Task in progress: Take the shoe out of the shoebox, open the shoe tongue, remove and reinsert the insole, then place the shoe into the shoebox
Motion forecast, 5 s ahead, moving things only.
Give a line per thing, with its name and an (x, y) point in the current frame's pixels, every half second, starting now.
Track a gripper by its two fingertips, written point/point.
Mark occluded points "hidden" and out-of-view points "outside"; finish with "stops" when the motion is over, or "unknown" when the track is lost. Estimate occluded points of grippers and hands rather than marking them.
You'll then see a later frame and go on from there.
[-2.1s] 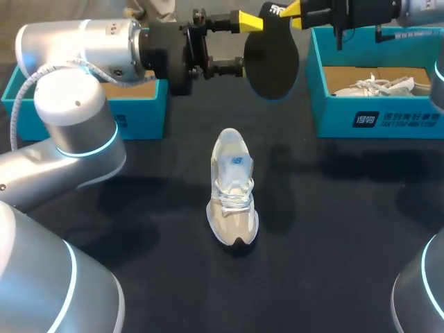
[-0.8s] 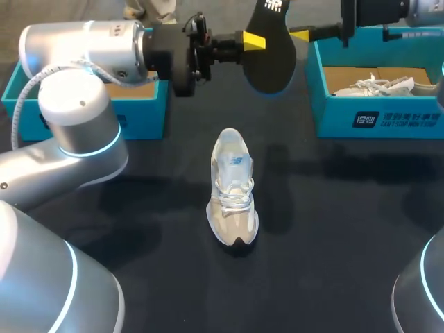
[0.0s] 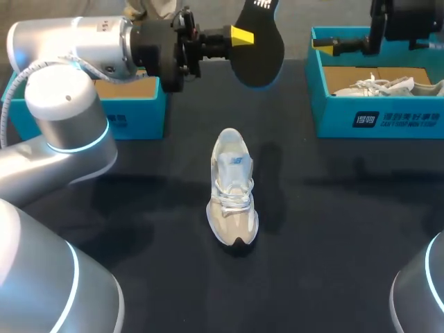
black and blue insole: (258, 38) (256, 38) (255, 37) (247, 46) (240, 56) (236, 59) (235, 60) (232, 64) (238, 73) (241, 80) (242, 84)
robot's left gripper: (253, 40)/(253, 43) (249, 38)/(250, 40) (249, 38)/(249, 40) (243, 42)/(243, 45) (232, 51)/(232, 55) (230, 51)/(230, 54) (230, 48)/(230, 50) (228, 46)/(228, 46) (234, 51)/(233, 49) (235, 58)/(235, 56) (238, 61)/(237, 59)
robot's right gripper: outside/(312, 41) (331, 10)/(329, 51) (334, 10)/(332, 52) (334, 10)/(332, 52) (334, 10)/(332, 52) (334, 10)/(332, 52) (334, 10)/(332, 52) (334, 10)/(332, 52) (334, 10)/(332, 52) (325, 14)/(329, 55) outside/(321, 35)

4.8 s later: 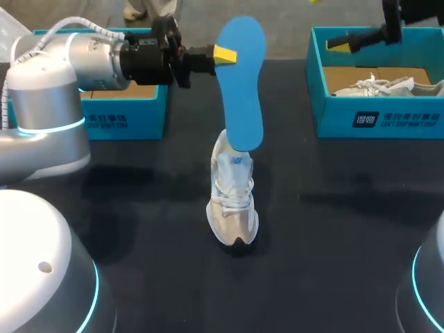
black and blue insole: (241, 83) (244, 84) (248, 80) (249, 76) (250, 77) (250, 78) (250, 80) (247, 79) (243, 76) (239, 72) (236, 70)
robot's left gripper: (236, 59)/(236, 57) (239, 61)/(238, 59) (243, 56)/(243, 54) (244, 53)/(244, 51) (245, 54)/(244, 51) (245, 54)/(245, 52) (245, 57)/(244, 55) (242, 56)/(242, 54) (236, 51)/(236, 49) (233, 48)/(232, 46) (229, 47)/(229, 44)
robot's right gripper: (310, 2)/(325, 43) outside/(315, 29) (256, 2)/(299, 30) (236, 5)/(286, 25) (228, 19)/(282, 27) (225, 25)/(280, 28) (224, 24)/(278, 26) (232, 15)/(286, 22) (256, 16)/(307, 33) (264, 26)/(308, 50) (274, 27)/(307, 59)

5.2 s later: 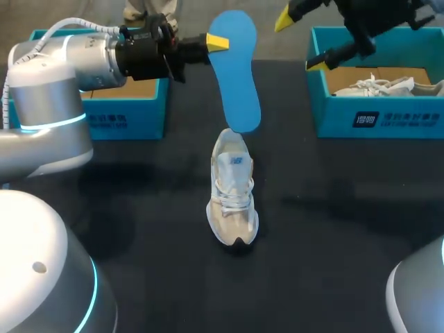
black and blue insole: (235, 70) (236, 70) (237, 70) (234, 63) (231, 55) (230, 48) (227, 47) (229, 48) (228, 51) (231, 57) (233, 58)
robot's left gripper: (228, 46)/(228, 44) (229, 46)/(229, 44) (230, 46)/(230, 44) (226, 44)/(226, 42) (225, 42)/(225, 42) (226, 41)/(225, 42) (224, 49)/(224, 52) (224, 48)/(224, 51) (224, 51)/(225, 54) (225, 61)/(225, 64) (228, 60)/(229, 62)
robot's right gripper: (277, 31)/(305, 65) (286, 36)/(298, 74) (291, 41)/(291, 79) (291, 43)/(291, 80) (291, 42)/(292, 80) (291, 42)/(291, 80) (291, 42)/(291, 80) (291, 42)/(291, 80) (291, 42)/(291, 80) (291, 43)/(291, 80) (280, 40)/(282, 77)

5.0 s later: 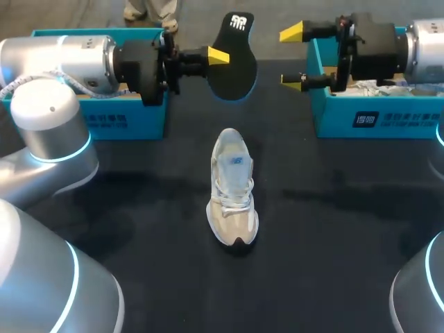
black and blue insole: (233, 58) (240, 58) (246, 54) (252, 53) (253, 52) (255, 51) (260, 46) (262, 40) (260, 36) (260, 37) (255, 37)
robot's left gripper: (228, 60)/(229, 62) (235, 59)/(236, 61) (242, 55)/(242, 57) (248, 54)/(248, 56) (246, 53)/(246, 55) (240, 44)/(239, 67) (207, 46)/(207, 77) (191, 60)/(186, 84) (192, 60)/(182, 80) (192, 59)/(182, 78) (193, 64)/(182, 83)
robot's right gripper: (280, 40)/(282, 77) (268, 45)/(269, 63) (258, 46)/(260, 61) (249, 52)/(250, 61) (250, 56)/(250, 57) (255, 54)/(255, 55) (265, 52)/(265, 54) (263, 45)/(263, 46) (262, 42)/(262, 43) (262, 43)/(262, 44) (261, 46)/(262, 47)

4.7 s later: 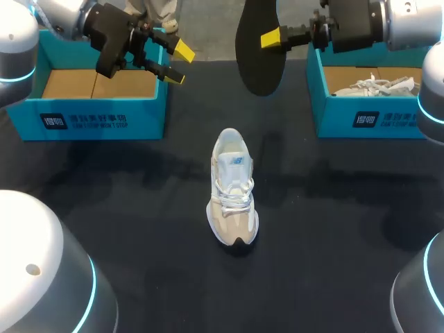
black and blue insole: (260, 37) (252, 37) (243, 37) (240, 48) (240, 52) (241, 55) (243, 57) (244, 59) (246, 62) (244, 62) (234, 68)
robot's left gripper: (192, 58)/(182, 78) (191, 63)/(180, 83) (194, 67)/(183, 87) (200, 70)/(188, 90) (201, 70)/(189, 89) (201, 70)/(189, 89) (201, 70)/(189, 89) (201, 70)/(189, 89) (201, 70)/(189, 89) (197, 65)/(184, 85) (195, 72)/(179, 95)
robot's right gripper: (262, 43)/(262, 44) (258, 48)/(259, 48) (245, 52)/(245, 52) (240, 64)/(241, 64) (240, 65)/(240, 65) (240, 65)/(240, 65) (242, 71)/(242, 71) (248, 82)/(248, 82) (248, 82)/(248, 82) (245, 80)/(245, 80) (236, 87)/(236, 87)

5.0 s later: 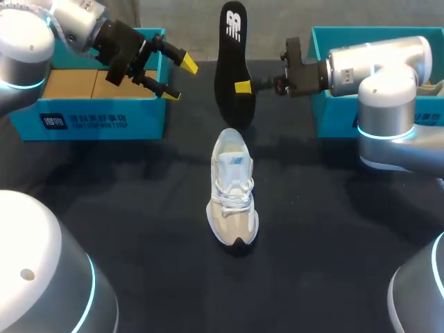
black and blue insole: (234, 68) (232, 75) (233, 82) (236, 88) (237, 94) (237, 97) (237, 98) (238, 93) (238, 97) (236, 99) (233, 97)
robot's left gripper: (195, 72)/(179, 95) (197, 91)/(181, 114) (201, 99)/(184, 122) (200, 100)/(183, 123) (202, 104)/(184, 126) (203, 106)/(186, 129) stops
robot's right gripper: (236, 87)/(236, 87) (233, 94)/(233, 94) (232, 105)/(232, 104) (236, 109)/(236, 108) (239, 112)/(239, 112) (238, 115)/(238, 115) (238, 117)/(238, 116) (239, 108)/(239, 108) (239, 115)/(239, 115) (237, 119)/(237, 118) (234, 111)/(234, 111)

